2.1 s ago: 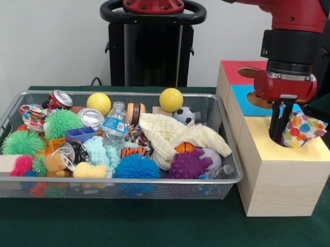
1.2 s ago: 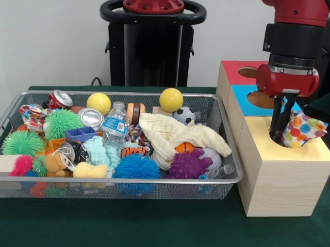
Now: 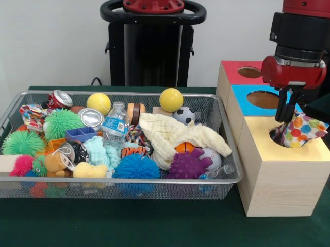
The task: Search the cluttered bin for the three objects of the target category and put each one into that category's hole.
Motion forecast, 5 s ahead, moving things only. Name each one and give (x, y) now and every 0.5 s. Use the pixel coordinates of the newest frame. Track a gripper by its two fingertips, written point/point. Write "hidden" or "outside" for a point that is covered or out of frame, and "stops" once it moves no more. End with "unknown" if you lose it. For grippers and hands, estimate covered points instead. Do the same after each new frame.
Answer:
colorful polka-dot cloth: (298, 133) (299, 133) (299, 133) (299, 134) (299, 135) (299, 135) (299, 137) (297, 138) (293, 141) (285, 145) (283, 146)
gripper: (280, 120)/(280, 120) (287, 117)/(287, 117) (291, 116)/(291, 116) (296, 120)/(296, 120) (298, 128)/(298, 128) (297, 130)/(297, 130) (296, 133)/(296, 133) (294, 140)/(294, 140) (289, 145)/(289, 145) (278, 148)/(278, 148) (274, 145)/(274, 145)

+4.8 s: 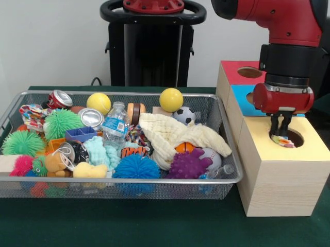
gripper: (274, 146)/(274, 146) (273, 147)/(273, 147) (273, 148)/(273, 148) (282, 137)/(282, 137) (292, 123)/(292, 123) (291, 114)/(291, 114) (287, 109)/(287, 109) (290, 103)/(290, 103) (282, 98)/(282, 98) (272, 94)/(272, 94) (254, 89)/(254, 89)

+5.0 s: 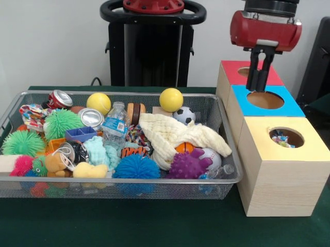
gripper: (254, 89)/(254, 89) (230, 90)/(230, 90) (212, 96)/(212, 96) (190, 103)/(190, 103) (177, 105)/(177, 105) (175, 111)/(175, 111) (173, 116)/(173, 116) (168, 121)/(168, 121) (161, 123)/(161, 123) (161, 123)/(161, 123) (169, 123)/(150, 121)

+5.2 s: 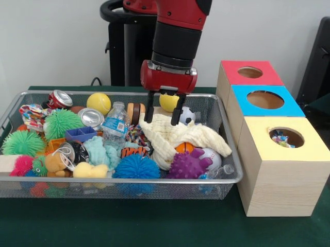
gripper: (169, 123)/(150, 121) (167, 122)/(148, 121) (157, 122)/(138, 120) (156, 122)/(136, 120) (146, 120)/(126, 118) (135, 116)/(113, 114) (127, 117)/(105, 116) (119, 119)/(98, 118) (100, 117)/(78, 116) (74, 116)/(50, 116) (65, 121)/(40, 121)

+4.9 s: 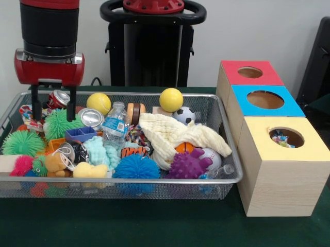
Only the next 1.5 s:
gripper: (65, 120)/(40, 120) (64, 124)/(39, 125) (44, 123)/(20, 123) (36, 118)/(12, 118)

